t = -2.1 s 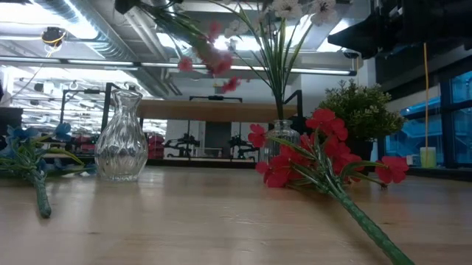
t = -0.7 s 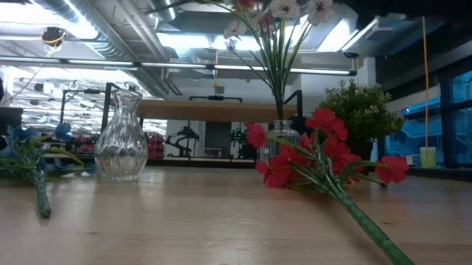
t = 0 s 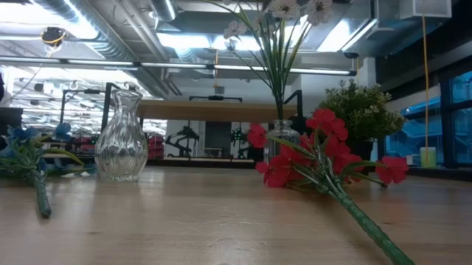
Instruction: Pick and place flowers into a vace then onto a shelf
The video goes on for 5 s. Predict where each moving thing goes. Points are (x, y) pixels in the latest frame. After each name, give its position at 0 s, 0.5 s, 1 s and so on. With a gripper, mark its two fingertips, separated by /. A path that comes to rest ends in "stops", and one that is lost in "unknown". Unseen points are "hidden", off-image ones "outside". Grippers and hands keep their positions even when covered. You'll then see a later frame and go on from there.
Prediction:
robot's left gripper: outside outside outside outside outside outside outside outside outside outside (184, 8)/(184, 8)

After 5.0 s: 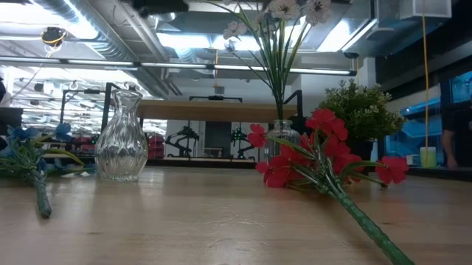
pink artificial flower bunch: (302, 7) (302, 17) (302, 22) (302, 26) (299, 31) (294, 37) (291, 42) (290, 46) (289, 50) stops
robot's left gripper: (187, 7)/(187, 7) (165, 17)/(165, 17) (166, 16)/(166, 15) (168, 21)/(168, 21) stops
robot's right gripper: outside outside (307, 22)/(307, 22) (299, 36)/(299, 36) (293, 48)/(293, 49) (286, 62)/(286, 62) (283, 77)/(283, 77) (282, 86)/(282, 86) (283, 89)/(284, 92) (288, 88)/(290, 94) (307, 83)/(307, 90)

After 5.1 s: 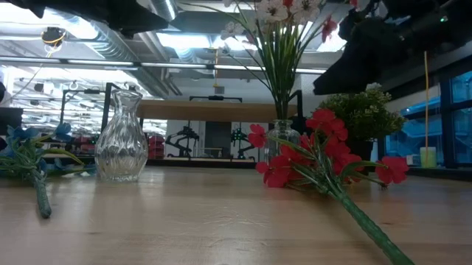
robot's left gripper: (168, 25)/(168, 25) (163, 33)/(163, 33) (151, 26)/(151, 26) (154, 30)/(154, 30) outside outside (72, 17)/(72, 17) (12, 36)/(12, 36) (10, 79)/(23, 79) (18, 125)/(56, 127) (16, 138)/(48, 142)
robot's right gripper: (314, 80)/(314, 88) (334, 68)/(333, 75) (328, 54)/(328, 54) (323, 51)/(323, 52) (334, 47)/(334, 47) (370, 32)/(369, 33) (370, 32)/(369, 33) (372, 38)/(371, 38) stops

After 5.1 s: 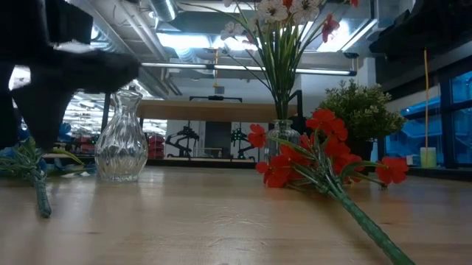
blue artificial flower bunch: (35, 160) (32, 164) (32, 164) (34, 164) (36, 163) (39, 163) (40, 163) (42, 157) (61, 119) (91, 62) (122, 4)
robot's left gripper: (17, 143)/(48, 148) (3, 170)/(35, 177) outside/(18, 174) outside outside outside/(17, 169) outside/(14, 183) outside/(12, 177) (11, 123)/(13, 124) (76, 60)/(76, 60) (118, 10)/(118, 10)

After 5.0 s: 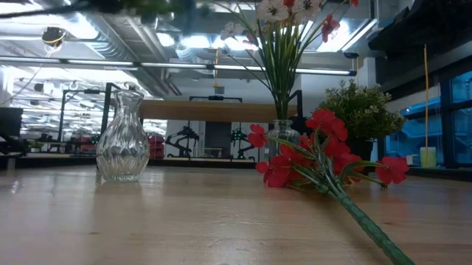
blue artificial flower bunch: (122, 4) hidden (77, 9) hidden hidden hidden hidden (128, 17) (139, 20) (150, 24) (155, 28)
robot's left gripper: (118, 10)/(118, 10) outside outside outside outside outside outside outside outside outside (174, 0)/outside

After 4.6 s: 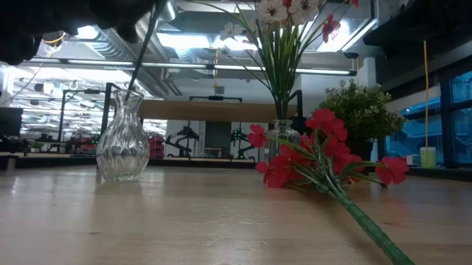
blue artificial flower bunch: (152, 26) (155, 29) (157, 31) (157, 31) (159, 31) (160, 31) (159, 32) (153, 34) (151, 34) (153, 34) (158, 40)
bulbous ribbed glass vase: (124, 138) (122, 138) (120, 138) (120, 138) (120, 138) (120, 138) (120, 138) (119, 138) (114, 138) stops
robot's left gripper: outside (174, 1)/(174, 0) (175, 10)/(175, 8) (174, 3)/outside outside outside (162, 6)/(162, 6) (153, 14)/(153, 14) (150, 16)/(150, 15) (149, 15)/(150, 8) (136, 20)/(137, 9)

